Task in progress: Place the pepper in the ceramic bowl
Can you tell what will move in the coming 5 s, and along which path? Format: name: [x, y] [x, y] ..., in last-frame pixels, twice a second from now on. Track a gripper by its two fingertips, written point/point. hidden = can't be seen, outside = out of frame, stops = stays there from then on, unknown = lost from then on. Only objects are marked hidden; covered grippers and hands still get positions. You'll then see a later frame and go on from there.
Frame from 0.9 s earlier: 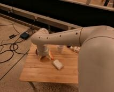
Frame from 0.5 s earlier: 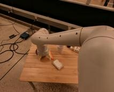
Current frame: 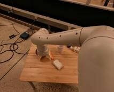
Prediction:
orange-red pepper: [50, 55] [50, 55] [50, 55] [50, 55] [50, 55] [50, 55] [50, 55] [50, 55] [51, 55] [53, 54] [51, 51]
robot's right gripper: [40, 61]/[51, 60] [40, 61]/[51, 60] [40, 61]/[51, 60] [40, 61]/[51, 60] [46, 60]/[56, 57] [50, 59]/[57, 55] [49, 58]/[55, 53] [48, 59]/[55, 54] [49, 59]/[54, 55] [53, 56]/[54, 55] [53, 52]/[54, 51]

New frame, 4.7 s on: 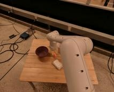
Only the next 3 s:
orange-red pepper: [53, 52] [49, 49] [46, 46] [42, 48] [42, 49] stops
robot's right gripper: [54, 54]/[54, 54] [52, 50]/[52, 50] [46, 48]/[47, 47] [43, 50]/[43, 50] [41, 53]/[45, 51] [39, 54]/[47, 50] [39, 54]/[46, 50]

